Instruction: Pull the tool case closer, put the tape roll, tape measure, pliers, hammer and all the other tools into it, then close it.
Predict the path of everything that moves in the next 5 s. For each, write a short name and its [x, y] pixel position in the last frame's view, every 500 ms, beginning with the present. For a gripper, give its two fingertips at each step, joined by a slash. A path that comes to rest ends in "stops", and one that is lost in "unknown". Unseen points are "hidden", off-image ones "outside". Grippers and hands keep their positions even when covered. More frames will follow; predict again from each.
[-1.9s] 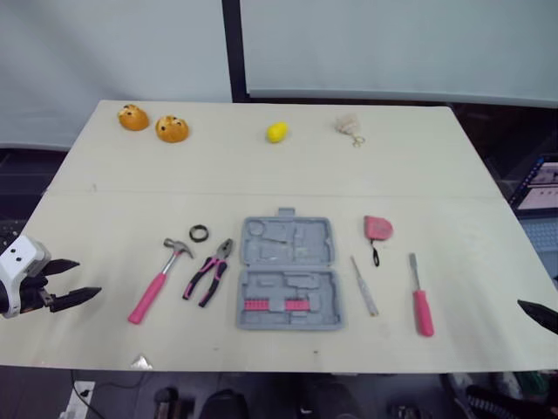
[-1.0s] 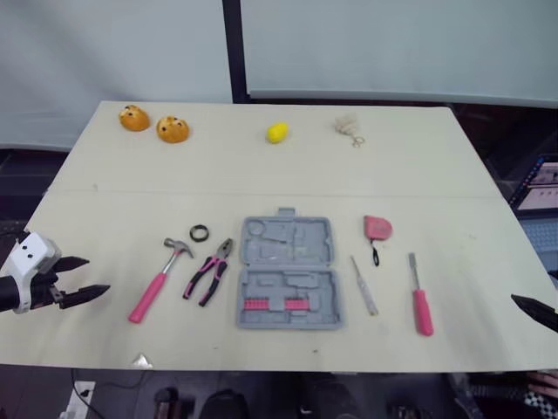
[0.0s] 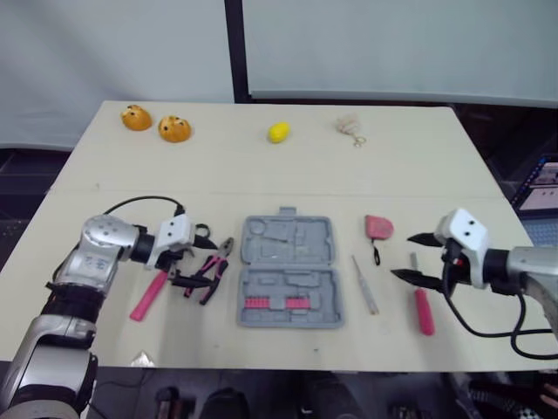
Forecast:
grey tool case: [289, 273] [289, 273] [289, 273] [289, 275] [288, 287] [284, 306] [283, 318] [282, 325] stops
left gripper: [214, 283]/[219, 248] [229, 270]/[229, 259] [243, 265]/[242, 263] [250, 266]/[247, 264] [247, 279]/[244, 277] [241, 298]/[239, 296] [239, 309]/[236, 307] [238, 314]/[236, 313] [239, 317]/[237, 315] [219, 311]/[216, 307] [140, 280]/[130, 264]
right gripper: [391, 271]/[406, 239] [363, 265]/[370, 254] [341, 262]/[344, 260] [330, 266]/[333, 264] [327, 278]/[330, 276] [325, 295]/[329, 293] [325, 308]/[328, 306] [325, 314]/[328, 312] [326, 317]/[330, 315] [361, 312]/[364, 310] [481, 316]/[505, 300]

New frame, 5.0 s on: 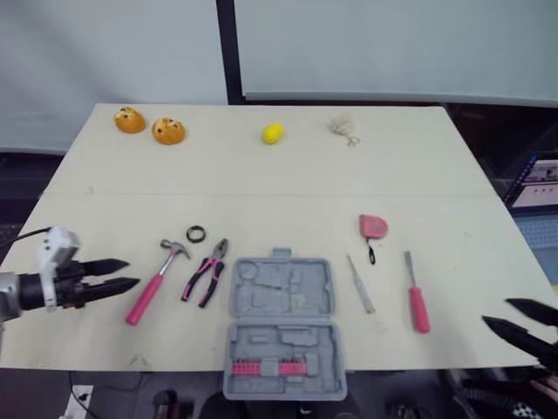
black tape roll: [198, 233] [198, 233] [198, 233] [198, 233] [198, 233] [198, 233] [200, 231] [218, 224] [240, 249] [251, 265] [252, 267]
left gripper: [140, 280]/[130, 264] [106, 265]/[83, 245] [141, 257]/[129, 236] [177, 249]/[175, 227] [197, 246]/[201, 225] [204, 249]/[208, 230] [203, 239]/[206, 230] [217, 231]/[222, 224] [239, 256]/[245, 249] [250, 272]/[256, 264] [251, 274]/[257, 266]
right gripper: [481, 316]/[505, 300] [521, 305]/[556, 292] [432, 289]/[463, 267] [343, 273]/[368, 242] [306, 266]/[330, 232] [307, 266]/[332, 232] [310, 267]/[334, 232] [315, 279]/[339, 246] [315, 289]/[339, 256] stops

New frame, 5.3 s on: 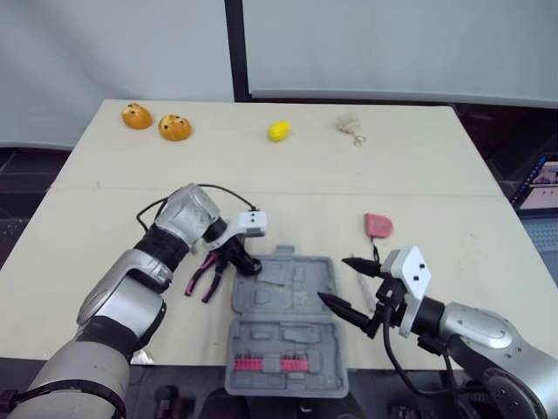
left gripper: [250, 273]/[256, 266] [256, 267]/[259, 257] [262, 261]/[262, 248] [264, 274]/[264, 260] [264, 272]/[265, 258] [260, 269]/[262, 254] [260, 271]/[263, 256] [259, 267]/[259, 247] [205, 261]/[193, 235] [114, 264]/[88, 241] [188, 275]/[178, 240]
right gripper: [316, 292]/[341, 260] [330, 299]/[354, 267] [344, 306]/[368, 274] [346, 305]/[369, 273] [345, 304]/[369, 271] [344, 304]/[368, 271] [344, 302]/[367, 270] [352, 297]/[377, 265] [426, 308]/[448, 283] [532, 335]/[548, 318] [450, 289]/[487, 275]

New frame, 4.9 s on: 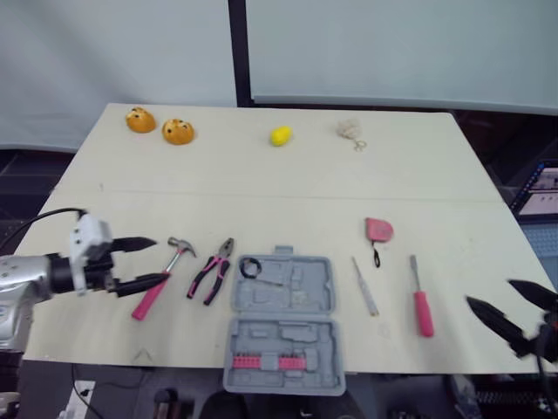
pink tape measure: [378, 228] [378, 228] [378, 228] [372, 226] [372, 236] [373, 249] [374, 261] [378, 297] [379, 321] [376, 334] [372, 344]
clear tester screwdriver: [365, 288] [365, 288] [365, 288] [365, 288] [364, 287] [361, 286] [359, 285] [355, 286] [349, 287] stops
left gripper: [171, 275]/[158, 243] [257, 274]/[258, 230] [286, 270]/[288, 224] [291, 266]/[292, 221] [291, 268]/[293, 224] [290, 272]/[294, 227] [289, 276]/[295, 230] [251, 291]/[261, 246] [229, 302]/[240, 257] [230, 309]/[243, 263] [234, 313]/[249, 265]
right gripper: [466, 297]/[507, 281] [389, 259]/[406, 251] [368, 250]/[377, 244] [361, 249]/[369, 245] [364, 259]/[371, 256] [370, 272]/[375, 269] [375, 285]/[380, 282] [376, 322]/[381, 320] [372, 346]/[377, 344] [367, 361]/[372, 358] [364, 372]/[374, 367]

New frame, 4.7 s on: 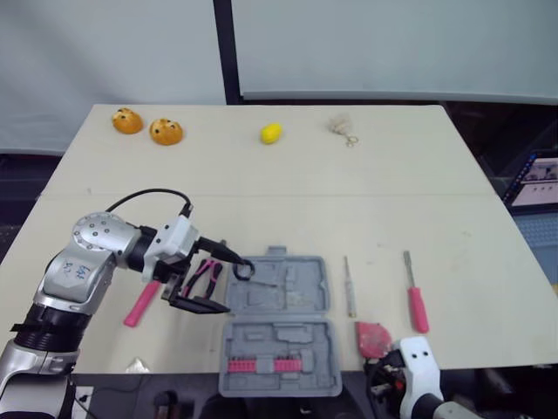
pink tape measure: [374, 340] [371, 347] [372, 347] [374, 347] [375, 347] [375, 347] [373, 344] [348, 310] [326, 278] [318, 269] [314, 269]
left gripper: [231, 311]/[245, 264] [235, 314]/[251, 265] [235, 321]/[251, 271] [235, 329]/[250, 277] [235, 334]/[250, 281] [235, 334]/[250, 280] [235, 333]/[250, 280] [238, 319]/[250, 268] [240, 305]/[248, 258] [240, 299]/[247, 253] [241, 297]/[249, 252]
right gripper: [365, 368]/[371, 365] [363, 375]/[377, 369] [370, 374]/[377, 353] [378, 373]/[377, 336] [383, 372]/[376, 323] [376, 366]/[371, 320] [372, 363]/[368, 326] [345, 328]/[345, 293] [324, 295]/[328, 263] [321, 284]/[325, 257] [318, 283]/[321, 257]

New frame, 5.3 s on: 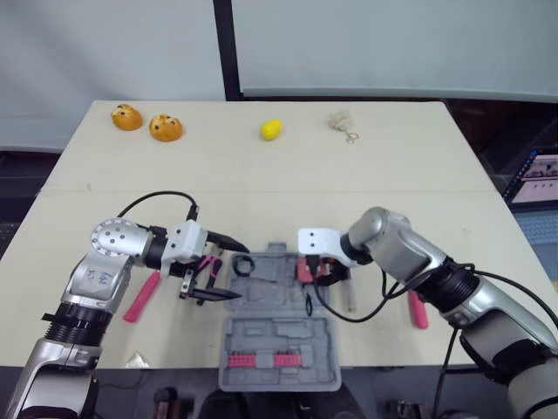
left gripper: [242, 296]/[250, 251] [244, 295]/[251, 251] [245, 294]/[252, 250] [243, 293]/[250, 249] [244, 289]/[251, 245] [210, 279]/[208, 243] [125, 258]/[99, 243] [88, 292]/[57, 275] [191, 293]/[163, 274] [216, 287]/[190, 268] [219, 283]/[194, 264]
right gripper: [316, 283]/[319, 257] [311, 274]/[316, 247] [301, 258]/[304, 241] [303, 271]/[307, 254] [300, 270]/[306, 255] [355, 286]/[369, 270] [498, 330]/[530, 306] [530, 304]/[556, 286] [390, 299]/[402, 255] [349, 297]/[358, 248] [339, 296]/[348, 248]

